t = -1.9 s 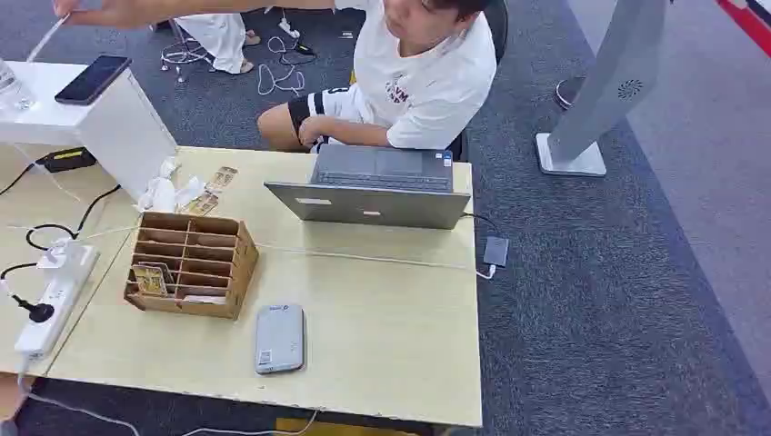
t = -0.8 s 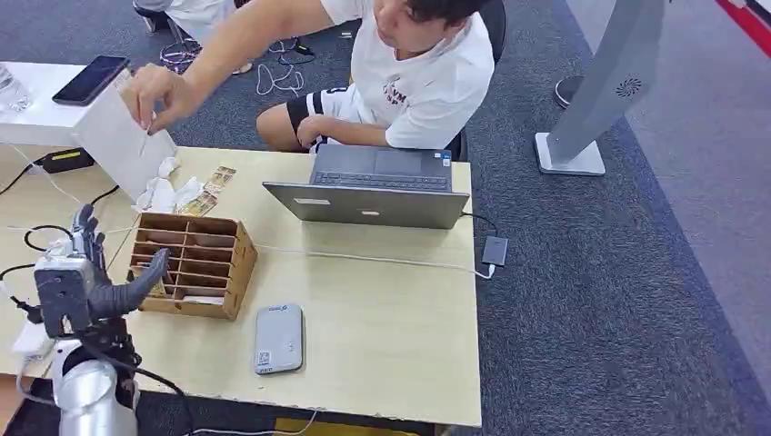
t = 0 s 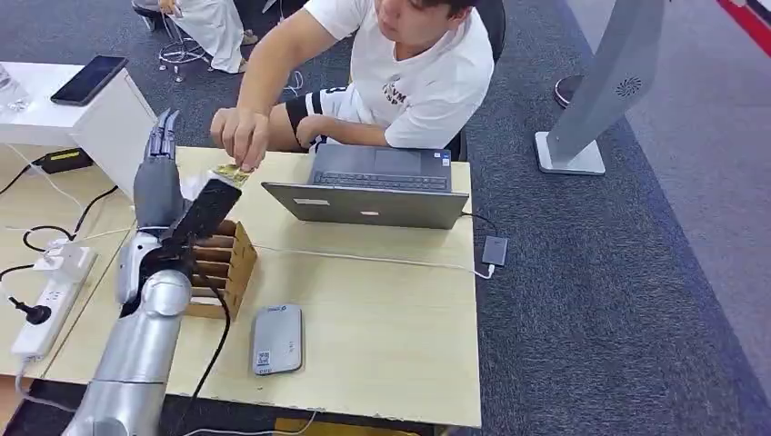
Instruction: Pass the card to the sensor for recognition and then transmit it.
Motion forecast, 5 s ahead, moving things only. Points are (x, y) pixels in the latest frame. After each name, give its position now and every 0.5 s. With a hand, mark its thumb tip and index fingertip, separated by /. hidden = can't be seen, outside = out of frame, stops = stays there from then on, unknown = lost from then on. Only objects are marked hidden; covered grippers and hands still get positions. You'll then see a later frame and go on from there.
small gold card: (231, 173) (229, 145) (241, 137) (252, 205) (263, 272) (261, 317) (265, 327) (270, 336) (280, 341) (281, 340) (270, 333)
grey robot hand: (222, 188)/(176, 111) (236, 154)/(223, 111) (242, 140)/(236, 126) (255, 209)/(254, 197) (267, 278)/(272, 268) (265, 325)/(275, 316) (268, 334)/(276, 324) (270, 343)/(277, 331) (283, 346)/(287, 333) (284, 344)/(286, 330) (272, 337)/(274, 324)
human hand on the left: (251, 167)/(240, 164) (251, 141)/(240, 134) (289, 108)/(278, 110) (316, 64)/(307, 64) (343, 19)/(336, 18) (365, 4)/(357, 0) stops

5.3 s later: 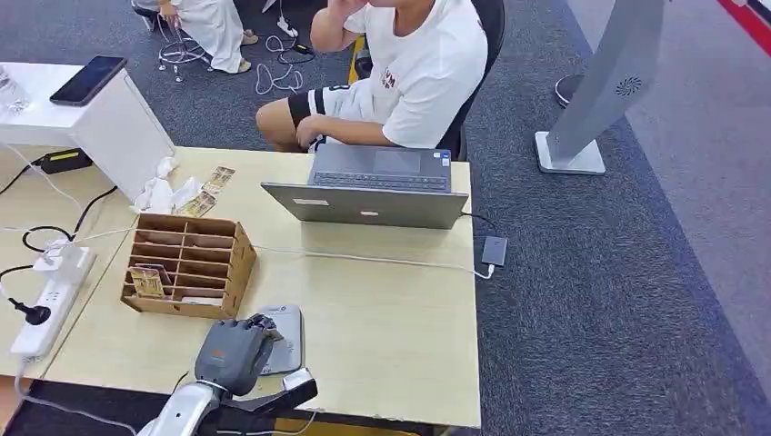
small gold card: (267, 331) (271, 318) (263, 218) (251, 63) (278, 65) hidden hidden (240, 179) stops
grey robot hand: (269, 336)/(272, 323) (272, 323)/(277, 311) (261, 223)/(264, 211) (249, 71)/(246, 52) (278, 81)/(272, 46) (290, 119)/(259, 22) (284, 169)/(260, 79) (243, 317)/(251, 249) (219, 344)/(228, 272) (200, 339)/(210, 267) (189, 333)/(193, 261)
human hand on the left: (367, 5)/(361, 0) (367, 5)/(361, 0) (299, 47)/(287, 55) (265, 80)/(256, 61) (283, 89)/(282, 74) (263, 122)/(253, 122) (272, 141)/(261, 142) outside outside outside outside

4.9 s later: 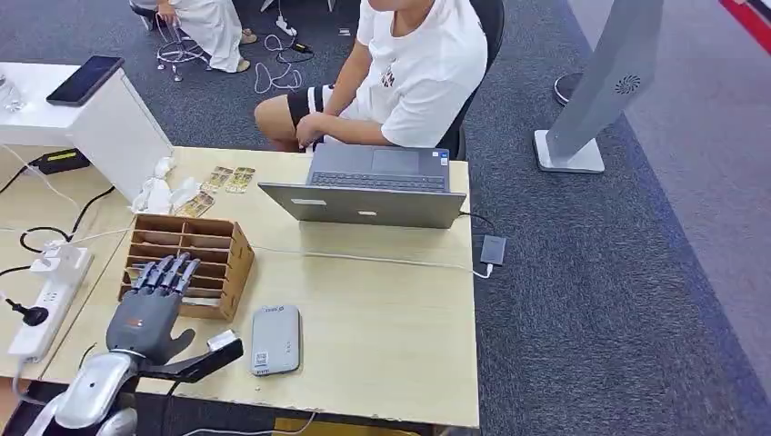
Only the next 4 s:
gold picture card: (145, 282) (145, 282) (143, 284) (141, 287) (166, 286) (182, 225) (192, 125) (200, 91) (173, 174)
grey robot hand: (192, 332)/(196, 260) (178, 334)/(178, 263) (170, 321)/(175, 280) (161, 308)/(172, 297) (174, 296)/(175, 282) (178, 230)/(174, 214) (177, 128)/(172, 110) (189, 101)/(178, 60) (184, 170)/(119, 110)
human hand on the left: outside outside outside outside (249, 113)/(234, 111) (236, 103)/(226, 110) (213, 86)/(213, 108) (193, 84)/(202, 104) (162, 167)/(161, 178)
human hand on the right: (298, 128)/(302, 145) (298, 128)/(302, 145) (298, 128)/(302, 145) (298, 128)/(302, 145) (288, 133)/(287, 146) (285, 134)/(284, 147) (286, 132)/(289, 147) (286, 132)/(291, 148) (281, 137)/(286, 151)

